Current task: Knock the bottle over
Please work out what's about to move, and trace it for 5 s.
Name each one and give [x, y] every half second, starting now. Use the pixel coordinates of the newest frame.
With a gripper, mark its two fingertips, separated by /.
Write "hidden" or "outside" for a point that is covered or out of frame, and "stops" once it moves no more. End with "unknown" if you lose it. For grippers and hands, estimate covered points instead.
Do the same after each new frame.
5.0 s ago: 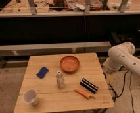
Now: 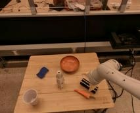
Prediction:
robot's right gripper: [89, 89]/[83, 75] [87, 87]/[82, 77] [84, 85]/[82, 80] [82, 83]/[82, 82] [80, 83]/[79, 82] [77, 82]/[76, 81] [74, 81]/[74, 80] [72, 81]/[71, 80] [70, 80]/[69, 79] [66, 79]/[66, 78] [64, 78]/[63, 77]

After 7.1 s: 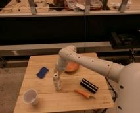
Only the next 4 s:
clear plastic bottle: [57, 82] [57, 82] [57, 83] [57, 83] [56, 83] [56, 83] [56, 83] [56, 83] [55, 89]
robot's right gripper: [56, 75]/[55, 75] [56, 76]/[54, 75] [57, 77]/[52, 74] [54, 74]/[53, 74] [56, 73]/[55, 73] [58, 72]/[57, 71] [59, 71]/[58, 70] [58, 71]/[58, 71] [55, 81]/[54, 80]

